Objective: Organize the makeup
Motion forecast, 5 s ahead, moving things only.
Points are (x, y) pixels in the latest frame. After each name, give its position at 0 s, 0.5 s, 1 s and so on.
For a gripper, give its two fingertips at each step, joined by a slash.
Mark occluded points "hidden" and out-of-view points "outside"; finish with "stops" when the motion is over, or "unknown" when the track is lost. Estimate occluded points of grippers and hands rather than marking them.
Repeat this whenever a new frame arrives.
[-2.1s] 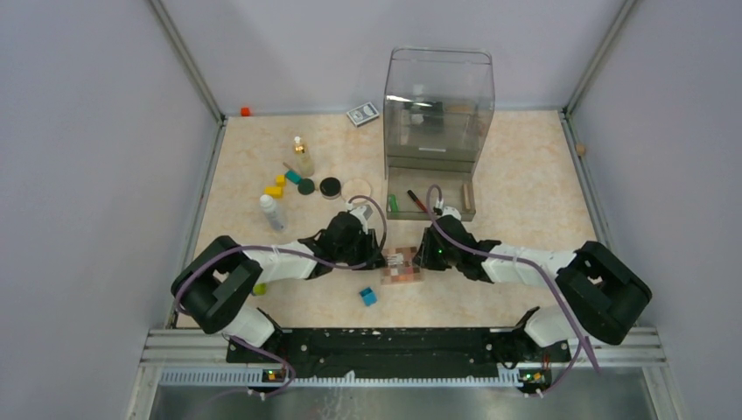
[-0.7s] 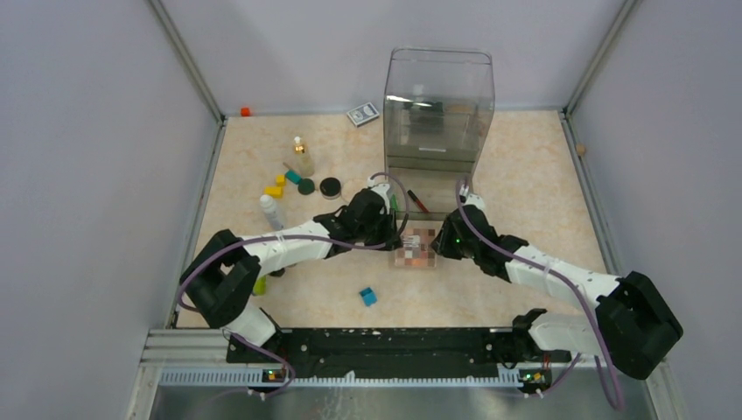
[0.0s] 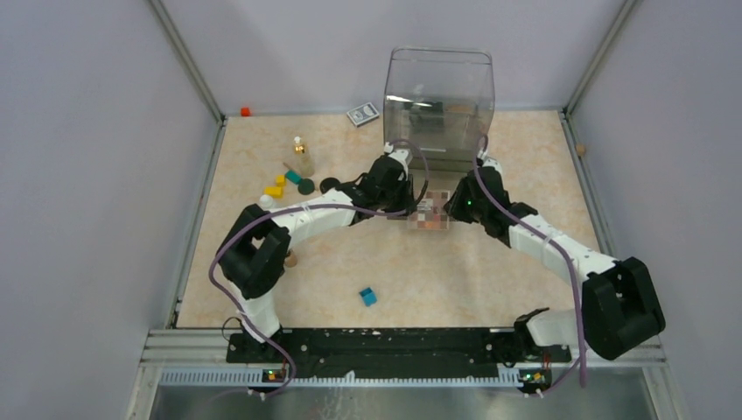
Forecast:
eyeshadow palette: (429, 210) (428, 195) (432, 193) (433, 196) (433, 198) (434, 197) (434, 197) (434, 197) (434, 197) (434, 197) (431, 203)
robot's left gripper: (411, 208)/(418, 209) (411, 186)/(419, 186) (419, 184)/(428, 184) (417, 191)/(434, 193) (411, 183)/(431, 187) (387, 155)/(412, 163) (355, 53)/(391, 60) (372, 59)/(397, 65) (380, 64)/(398, 68) (392, 67)/(401, 70) (394, 69)/(395, 69)
robot's right gripper: (443, 207)/(447, 208) (440, 197)/(444, 199) (447, 192)/(452, 195) (446, 180)/(455, 185) (452, 173)/(461, 177) (465, 192)/(474, 197) (470, 195)/(479, 199) (473, 203)/(482, 207) (474, 207)/(484, 211) (475, 210)/(484, 215) (473, 213)/(482, 217)

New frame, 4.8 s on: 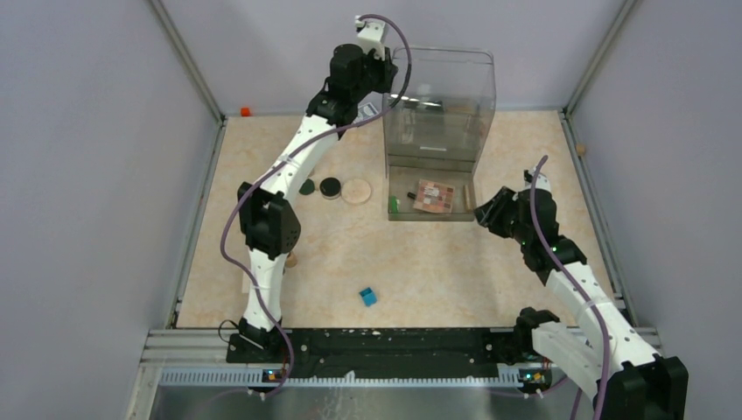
eyeshadow palette: (434, 197) (428, 209) (427, 215) (429, 216) (430, 216) (430, 216) (431, 214) (433, 208) (436, 197) (439, 185) hidden
clear makeup organizer case: (438, 115) (443, 126) (445, 132) stops
smoky clear upper drawer: (432, 194) (426, 205) (425, 211) (426, 212) (428, 212) (428, 212) (428, 210) (430, 205) (433, 195) (437, 184) (437, 181)
smoky clear lower drawer: (434, 152) (434, 166) (435, 174) (436, 176) (436, 177) (436, 178) stops
small green tube: (394, 204) (386, 211) (386, 216) (387, 219) (387, 219) (387, 219) (388, 216) (389, 209) (395, 196) hidden hidden
red lip gloss with black cap: (420, 201) (412, 210) (411, 215) (411, 217) (413, 217) (413, 217) (413, 217) hidden hidden hidden hidden
beige makeup stick: (467, 198) (457, 216) (455, 223) (459, 224) (460, 224) (460, 224) (461, 222) (462, 218) (465, 207) hidden hidden
robot's left gripper: (392, 68)/(397, 70) (401, 74)/(402, 74) (405, 80)/(405, 81) (404, 83)/(404, 83) stops
robot's right gripper: (475, 210)/(484, 215) (469, 220)/(478, 224) (451, 223)/(460, 223) (415, 251)/(416, 251) (416, 231)/(416, 231) (408, 225)/(408, 225) (399, 242)/(400, 242) (404, 230)/(404, 230) (428, 214)/(428, 214) (439, 203)/(440, 203) (441, 198)/(442, 198)

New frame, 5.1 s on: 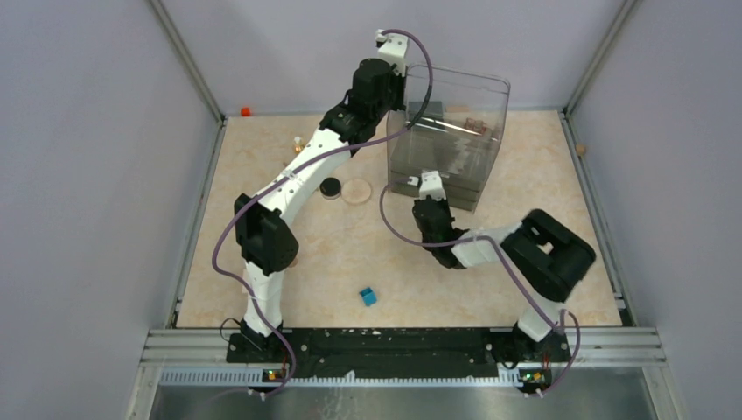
robot's left gripper: (402, 87)/(402, 87) (398, 89)/(398, 89) (393, 94)/(393, 94) (392, 99)/(404, 100) stops
robot's right gripper: (438, 198)/(439, 198) (456, 204)/(462, 205) (473, 179)/(478, 180) (462, 186)/(469, 189) (452, 184)/(457, 192) (446, 183)/(447, 191) (445, 184)/(446, 191) (446, 185)/(446, 192) (445, 175)/(445, 181) (443, 180)/(443, 180) (450, 201)/(450, 201)

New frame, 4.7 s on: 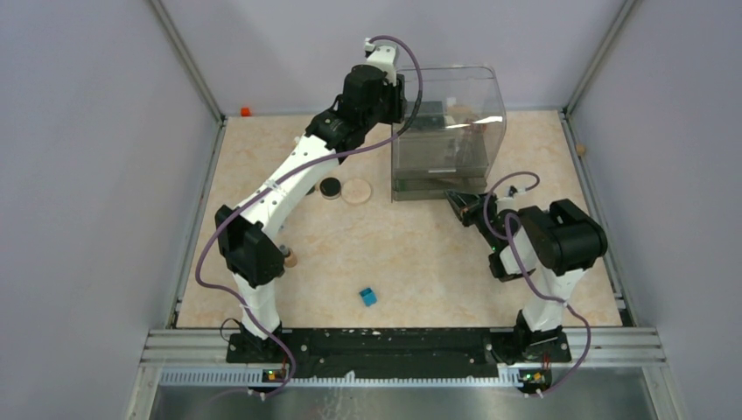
smoky clear lower drawer: (439, 180) (439, 188) (439, 193) (440, 197) (440, 200) (440, 201) (441, 201) (443, 203) (445, 207) (451, 219) (447, 218)
robot's left gripper: (392, 102)/(406, 104) (393, 102)/(406, 104) (393, 102)/(405, 104) (393, 102)/(405, 104) (393, 102)/(405, 104) (393, 102)/(405, 104) (391, 103)/(408, 105) (388, 103)/(410, 106) (375, 109)/(406, 113) (361, 111)/(394, 115) (361, 115)/(394, 120)
robot's right gripper: (447, 190)/(447, 191) (451, 206)/(451, 206) (444, 212)/(444, 212) (447, 216)/(447, 216) (446, 219)/(446, 219) (445, 220)/(445, 220) (446, 218)/(446, 220) (449, 210)/(450, 218) (469, 215)/(473, 224) (472, 229)/(482, 239) (467, 232)/(472, 238)

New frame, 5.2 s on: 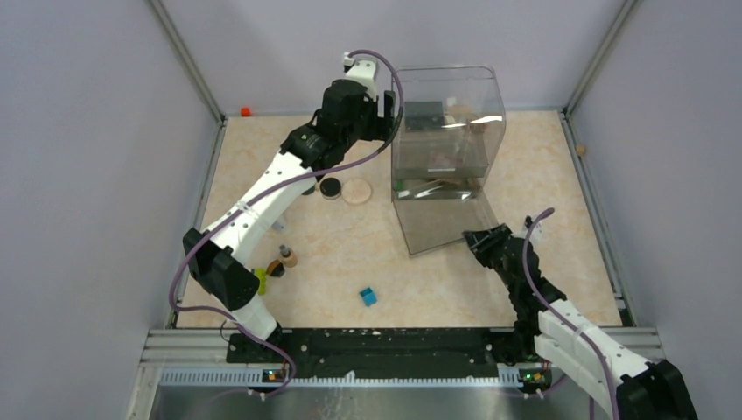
robot's left gripper: (361, 116)/(394, 121) (363, 117)/(395, 123) (359, 132)/(390, 138) (347, 188)/(377, 188) (374, 209)/(397, 204) (385, 223)/(402, 214) (400, 230)/(408, 218) (408, 222)/(412, 213) (408, 222)/(412, 215) (403, 220)/(408, 214) (403, 217)/(408, 211)
robot's right gripper: (465, 232)/(469, 237) (463, 221)/(466, 225) stops

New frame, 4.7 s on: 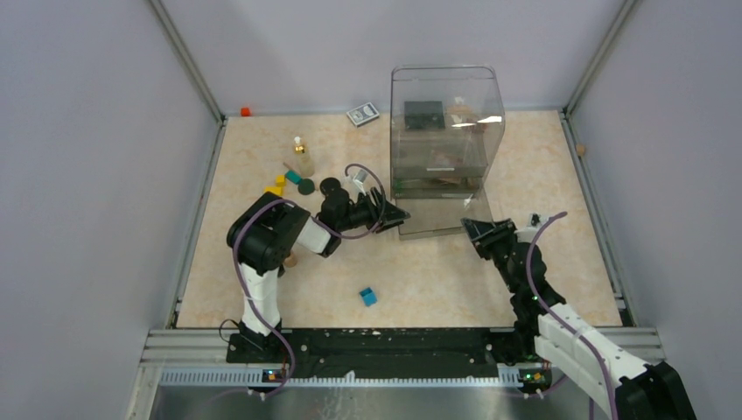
smoky clear lower drawer: (442, 208) (439, 205) (436, 203) (436, 203) (436, 202) (434, 201) (432, 200) stops
small green tube: (399, 184) (398, 180) (398, 176) (397, 176) (397, 175) (396, 174) stops
robot's left gripper: (404, 219)/(409, 213) (400, 213)/(405, 207) (397, 209)/(403, 203) (396, 206)/(401, 200) (395, 205)/(401, 199) (395, 205)/(401, 199) (393, 202)/(399, 196) (387, 194)/(393, 188) (383, 184)/(390, 180) (385, 177)/(389, 174) (385, 172)/(391, 168)
robot's right gripper: (464, 219)/(466, 223) (465, 217)/(467, 221) (473, 204)/(483, 213) (487, 118)/(517, 128) (496, 82)/(521, 89) (492, 92)/(502, 95) stops

